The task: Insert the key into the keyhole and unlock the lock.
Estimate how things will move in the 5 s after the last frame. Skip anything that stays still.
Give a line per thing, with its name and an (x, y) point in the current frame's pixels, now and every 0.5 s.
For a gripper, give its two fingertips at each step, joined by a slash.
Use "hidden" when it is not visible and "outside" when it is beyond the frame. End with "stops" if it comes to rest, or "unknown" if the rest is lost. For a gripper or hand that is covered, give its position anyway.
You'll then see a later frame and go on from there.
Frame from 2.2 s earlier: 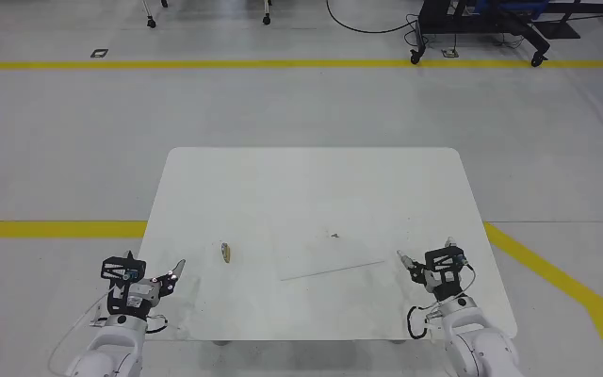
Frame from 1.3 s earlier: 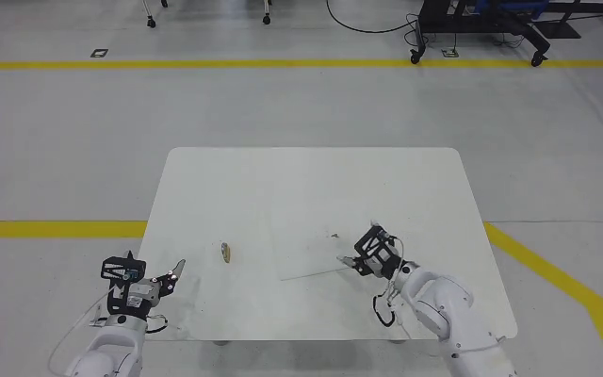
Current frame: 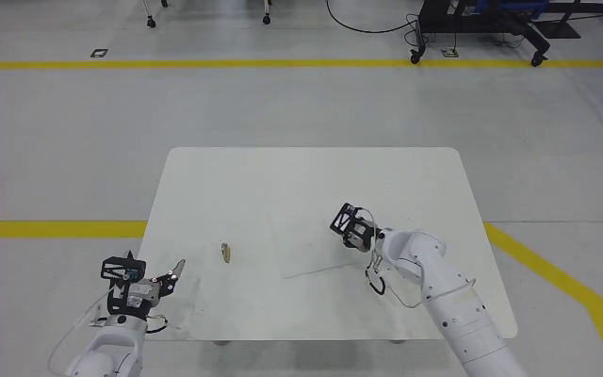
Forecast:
small silver key: hidden (351, 222) (361, 221) (361, 221) (361, 221) (361, 221) (358, 220) (347, 218) (339, 221) (332, 225) (327, 227)
robot's left gripper: (126, 254)/(187, 263) (126, 254)/(187, 263) (126, 254)/(187, 263) (193, 247)/(233, 270) (222, 246)/(247, 264) (222, 246)/(247, 264) (222, 246)/(247, 264) (253, 249)/(265, 270) (296, 232)/(308, 242) (312, 227)/(323, 234) (324, 228)/(330, 231)
robot's right gripper: (336, 226)/(336, 226) (350, 218)/(350, 218) (363, 213)/(363, 212) (363, 213)/(363, 212) (363, 213)/(363, 212) (363, 213)/(363, 212) (363, 213)/(363, 212) (349, 210)/(349, 210) (342, 202)/(342, 202) (328, 213)/(328, 213) (326, 221)/(326, 221)

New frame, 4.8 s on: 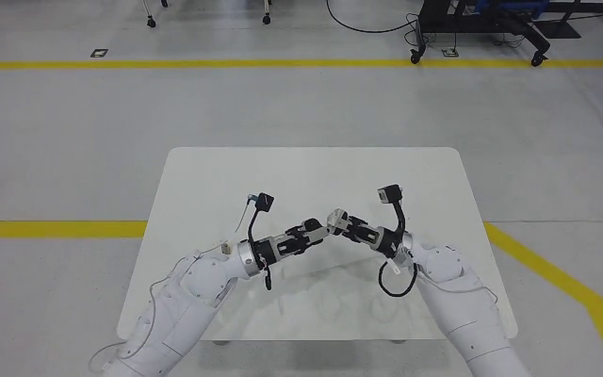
small silver key: (328, 227) (327, 228) (326, 228) (324, 230) (313, 237) (311, 244) (315, 249) (319, 255) (320, 257) stops
robot's left gripper: (321, 227)/(328, 230) (325, 230)/(329, 232) (325, 231)/(326, 231) (324, 232)/(325, 232) (312, 244)/(312, 244) (307, 241)/(307, 241) (305, 259)/(305, 259) (316, 258)/(316, 258) (318, 257)/(318, 257) (320, 259)/(320, 259) (320, 261)/(320, 261)
robot's right gripper: (327, 218)/(327, 218) (327, 222)/(327, 222) (326, 223)/(326, 223) (326, 225)/(325, 224) (336, 237)/(332, 235) (344, 240)/(336, 236) (338, 244)/(334, 241) (327, 255)/(325, 255) (323, 263)/(322, 263) stops

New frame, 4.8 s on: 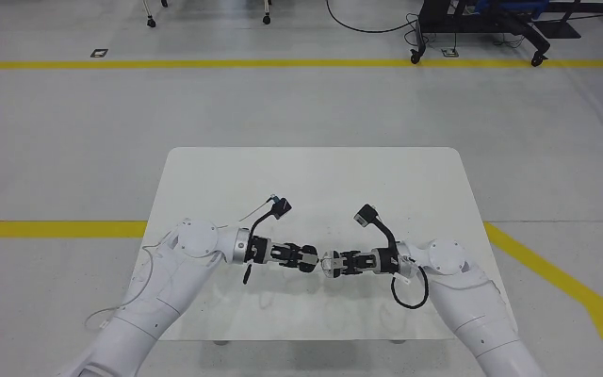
small silver key: (321, 259) (321, 263) (330, 254) (339, 244) (349, 237) (354, 234) stops
brass padlock: (225, 252) (225, 252) (225, 252) (225, 252) (225, 252) (225, 252) (225, 252) (225, 252) (228, 251) (235, 248) (241, 246)
robot's left gripper: (320, 260)/(320, 260) (320, 264)/(320, 264) (320, 264)/(320, 264) (302, 251)/(312, 250) (267, 228)/(278, 233) (230, 237)/(270, 247) (193, 259)/(239, 244) (215, 252)/(236, 247) (221, 252)/(238, 249) (229, 252)/(229, 252) (238, 247)/(239, 247)
robot's right gripper: (322, 265)/(322, 266) (321, 267)/(321, 267) (322, 268)/(322, 268) (328, 260)/(328, 260) (357, 238)/(357, 238) stops

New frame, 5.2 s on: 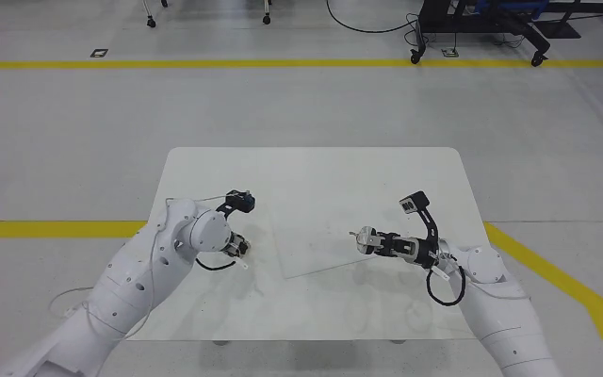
small silver key: (354, 234) (354, 234) (354, 234) (354, 234) (354, 234) (354, 234) (354, 234) (358, 211) (359, 196) (321, 191) (310, 202)
brass padlock: (244, 245) (245, 244) (246, 244) (246, 243) (249, 243) (256, 238) (265, 228) (280, 215) (288, 212) (299, 208) (302, 215)
robot's left gripper: (242, 248)/(243, 248) (242, 247)/(246, 248) (239, 243)/(253, 249) (240, 239)/(253, 245) (246, 243)/(247, 243) (259, 228)/(259, 228) (261, 222)/(262, 222) (279, 212)/(279, 212) (285, 212)/(285, 212) (294, 206)/(294, 206) (302, 210)/(302, 210)
robot's right gripper: (357, 238)/(357, 238) (357, 238)/(357, 238) (357, 238)/(357, 238) (357, 238)/(357, 238) (357, 238)/(357, 238) (357, 238)/(357, 238) (357, 238)/(357, 238) (361, 208)/(361, 208) (359, 201)/(359, 201) (322, 192)/(322, 193) (312, 201)/(312, 202)

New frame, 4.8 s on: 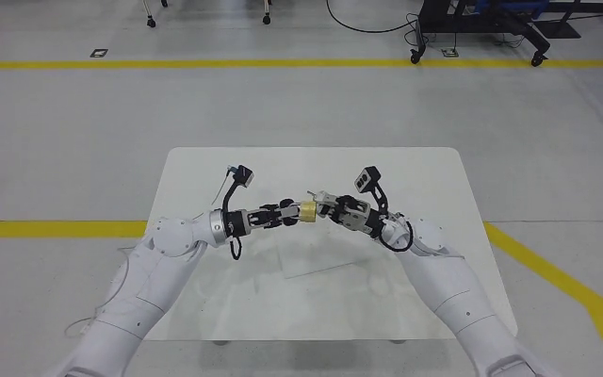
small silver key: (313, 194) (306, 214) (323, 201) (335, 192) (330, 201) (317, 227) (314, 229) (312, 229) (314, 222) stops
brass padlock: (304, 211) (298, 220) (285, 221) (282, 221) (282, 215) (285, 210) (290, 211) (295, 210) (298, 208) (301, 209) (303, 211)
robot's right gripper: (314, 197)/(314, 197) (307, 217)/(307, 217) (325, 206)/(325, 206) (336, 197)/(336, 197) (330, 206)/(330, 206) (317, 233)/(317, 233) (313, 237)/(313, 237) (310, 239)/(310, 239) (316, 227)/(316, 228) stops

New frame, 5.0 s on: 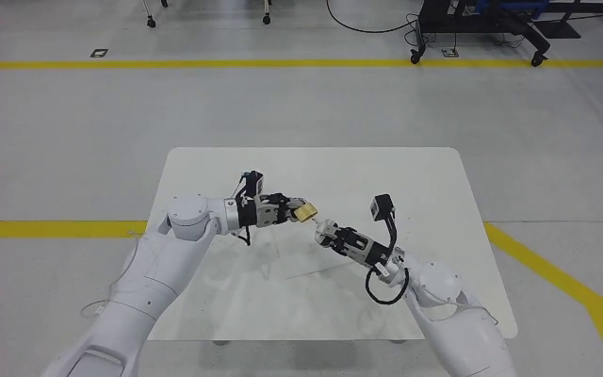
small silver key: (317, 221) (315, 222) (314, 222) (314, 222) (316, 221) (317, 219) (319, 205) stops
brass padlock: (303, 211) (304, 211) (304, 211) (304, 210) (302, 208) (302, 202) (307, 193) stops
robot's left gripper: (307, 205)/(307, 204) (308, 206)/(308, 205) (308, 206)/(308, 205) (308, 205)/(308, 204) (306, 201)/(306, 201) (304, 196)/(304, 196) (307, 187)/(307, 186) stops
robot's right gripper: (316, 226)/(316, 226) (313, 228)/(313, 228) (315, 225)/(315, 225) (315, 223)/(315, 224) (319, 224)/(319, 224) (319, 220)/(319, 220) (322, 206)/(322, 207) (321, 204)/(321, 204) (321, 204)/(321, 204) (319, 205)/(319, 205) (324, 195)/(323, 211)

